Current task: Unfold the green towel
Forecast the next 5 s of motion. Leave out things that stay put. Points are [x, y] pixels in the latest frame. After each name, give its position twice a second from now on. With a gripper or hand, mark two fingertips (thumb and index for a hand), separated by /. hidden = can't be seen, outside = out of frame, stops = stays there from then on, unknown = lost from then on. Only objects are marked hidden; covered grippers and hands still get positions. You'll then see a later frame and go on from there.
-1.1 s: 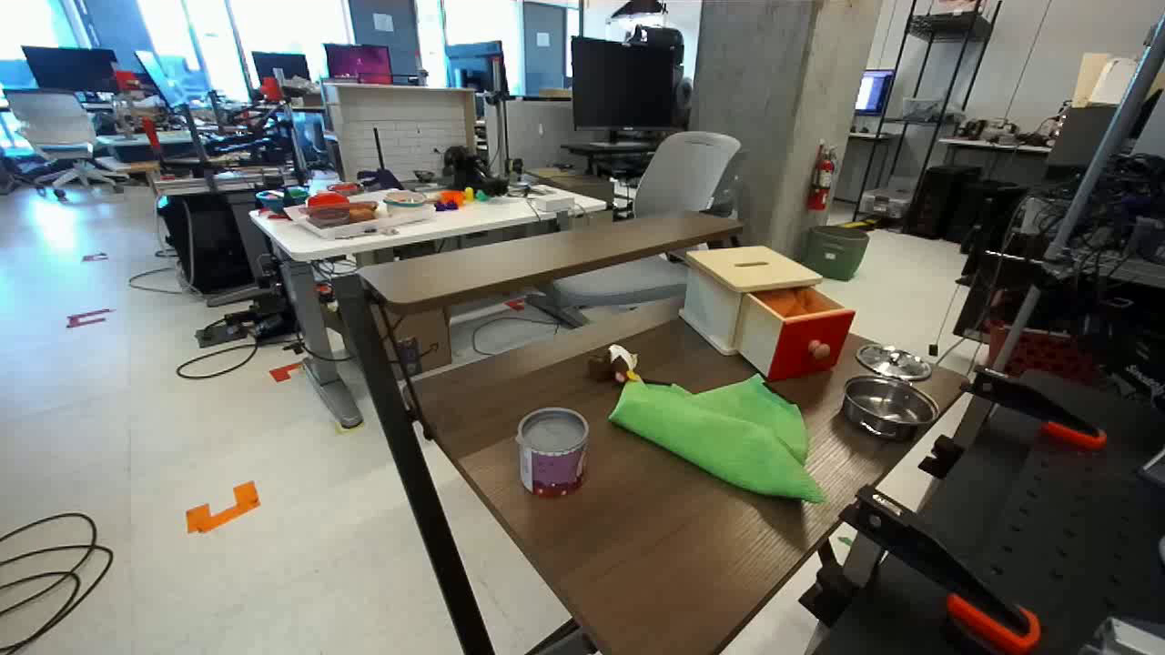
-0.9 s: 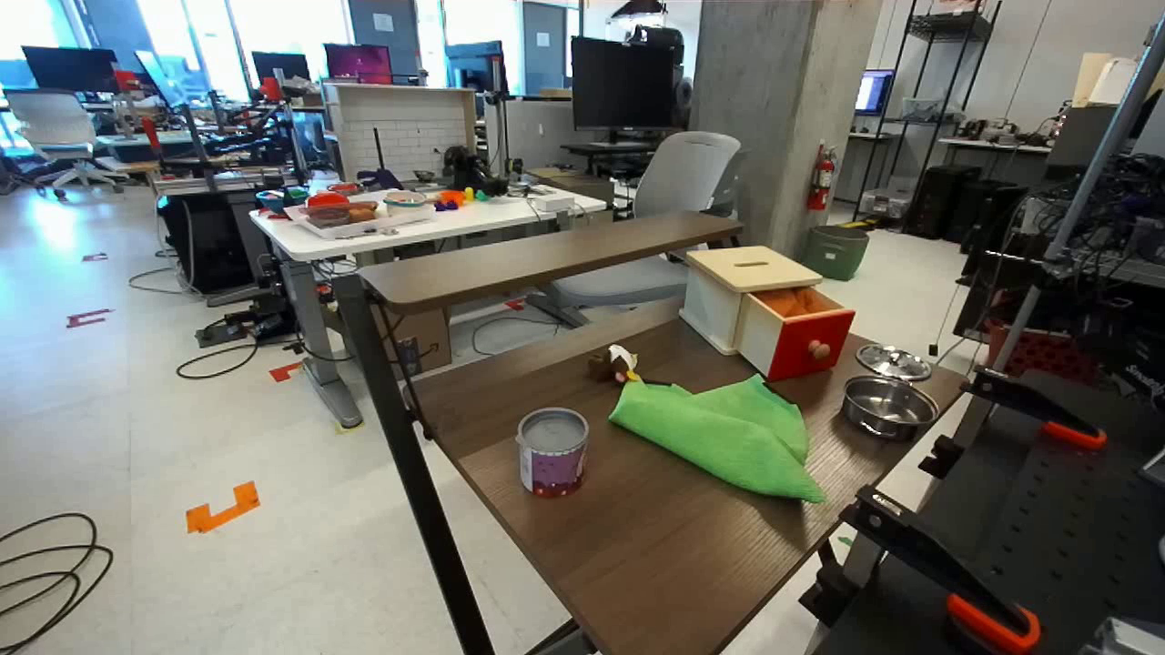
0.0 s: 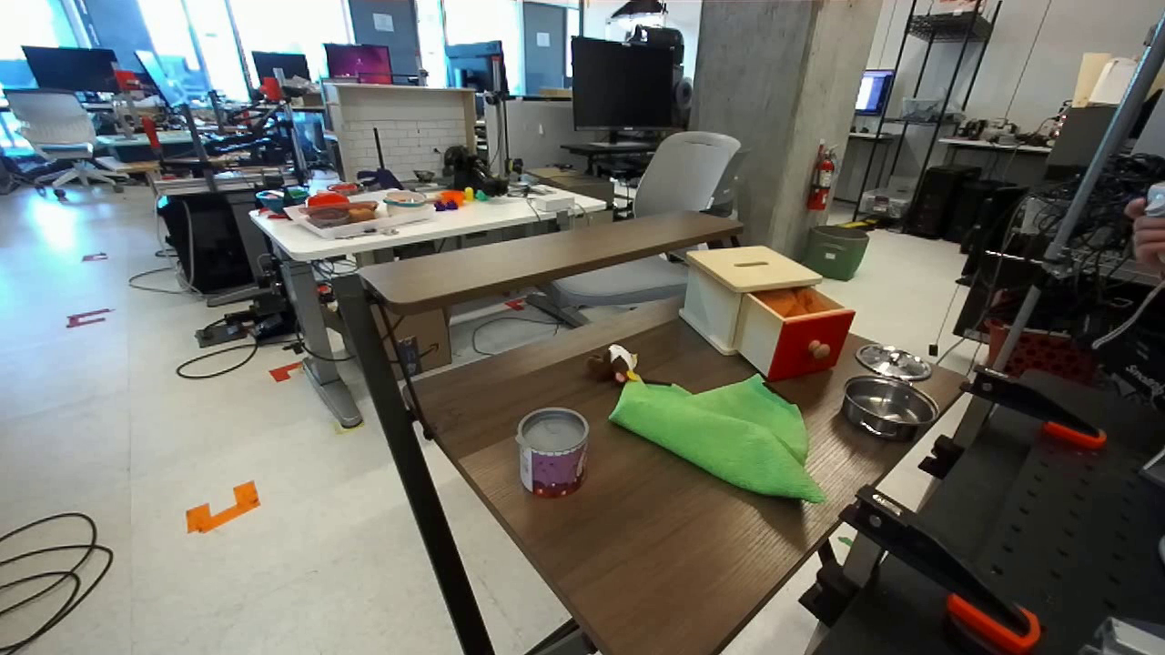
human hand holding a controller: [1149, 198]/[1129, 209] [1136, 294]/[1109, 304] [1118, 319]/[1083, 334] [1160, 212]/[1143, 234] [1155, 229]/[1126, 251] [1146, 252]/[1109, 274] [1129, 271]/[1089, 291] [1139, 274]/[1097, 296] [1150, 260]/[1110, 280] [1159, 197]/[1137, 205] [1163, 167]/[1151, 174]
gripper: outside [947, 158]/[886, 145] [904, 286]/[847, 299] [900, 314]/[843, 330] [884, 314]/[826, 329] [868, 354]/[808, 372] [831, 364]/[772, 382] [815, 376]/[760, 394] [797, 393]/[775, 402] [773, 380]/[771, 381] [710, 343]/[708, 343]

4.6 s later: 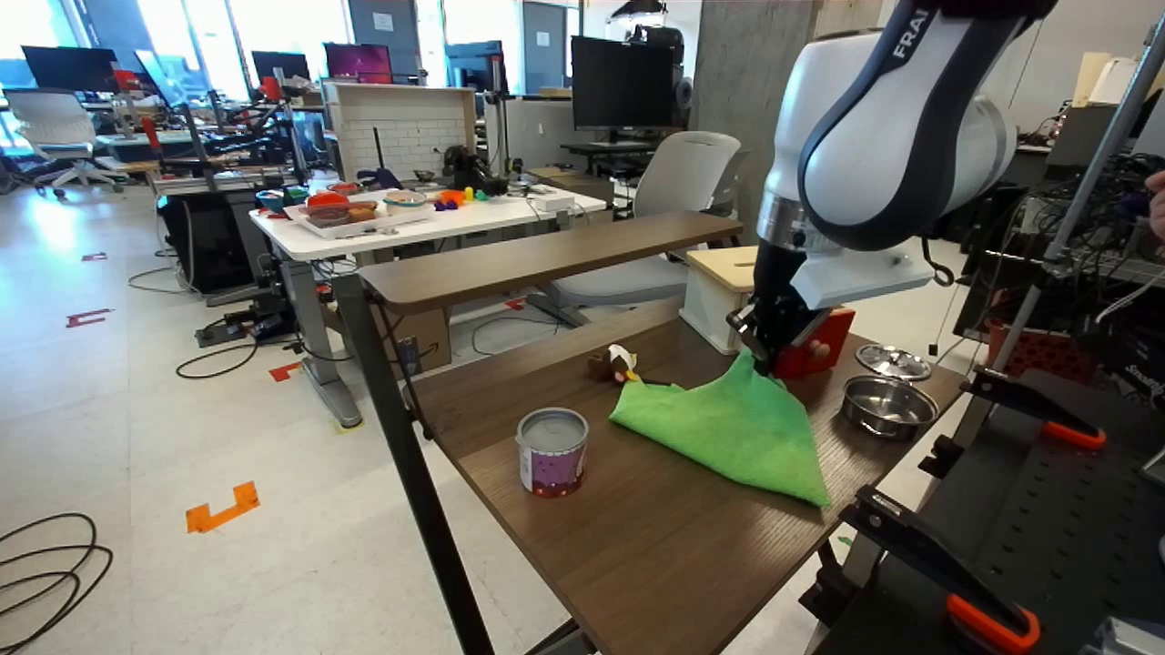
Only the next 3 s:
green towel: [732, 429] [706, 421] [703, 455] [701, 491] [699, 508] [694, 501] [690, 495]
human hand holding a controller: [1163, 178]/[1147, 182] [1163, 165]/[1152, 172] [1152, 205]/[1129, 218] [1141, 248]/[1104, 267] [1132, 278]/[1094, 295] outside outside
gripper: [765, 372]/[763, 372] [691, 343]/[689, 343] [639, 406]/[636, 407] [649, 485]/[647, 486] [633, 549]/[631, 551] [632, 536]/[596, 554] [651, 441]/[583, 460]

